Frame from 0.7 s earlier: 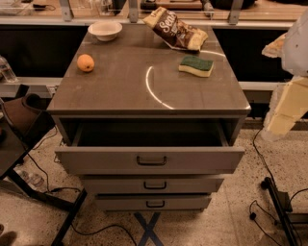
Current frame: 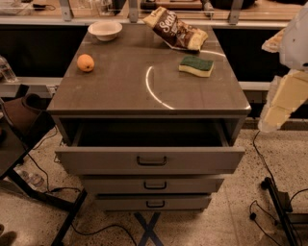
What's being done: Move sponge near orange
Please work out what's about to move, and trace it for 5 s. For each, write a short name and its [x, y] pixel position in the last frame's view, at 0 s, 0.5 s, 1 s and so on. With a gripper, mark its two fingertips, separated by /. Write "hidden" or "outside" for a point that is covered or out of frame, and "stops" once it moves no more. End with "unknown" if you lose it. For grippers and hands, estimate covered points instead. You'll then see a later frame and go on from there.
green and yellow sponge: [196, 66] [196, 66] [196, 66] [196, 66] [196, 66] [196, 66] [196, 66] [196, 66] [195, 67] [192, 65] [189, 60]
robot gripper: [264, 128]/[263, 47] [257, 103]/[268, 41] [250, 77]/[273, 36] [246, 61]/[277, 33] [237, 64]/[269, 32] [217, 69]/[244, 36] [203, 74]/[227, 43] [194, 75]/[213, 50] [192, 74]/[204, 56] [191, 72]/[199, 57] [188, 67]/[196, 52]

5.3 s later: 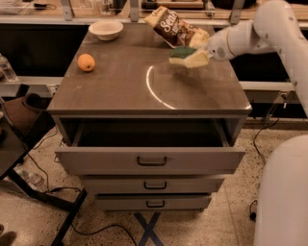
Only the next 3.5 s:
green and yellow sponge: [186, 57] [170, 50] [148, 61] [129, 72] [112, 78] [107, 80] [103, 82] [100, 83]
robot gripper: [185, 64]/[193, 49] [169, 57]/[178, 41] [147, 68]/[156, 52] [128, 80]/[137, 64] [111, 86]/[120, 71] [107, 87]/[116, 72] [102, 89]/[112, 74] [100, 90]/[109, 74]

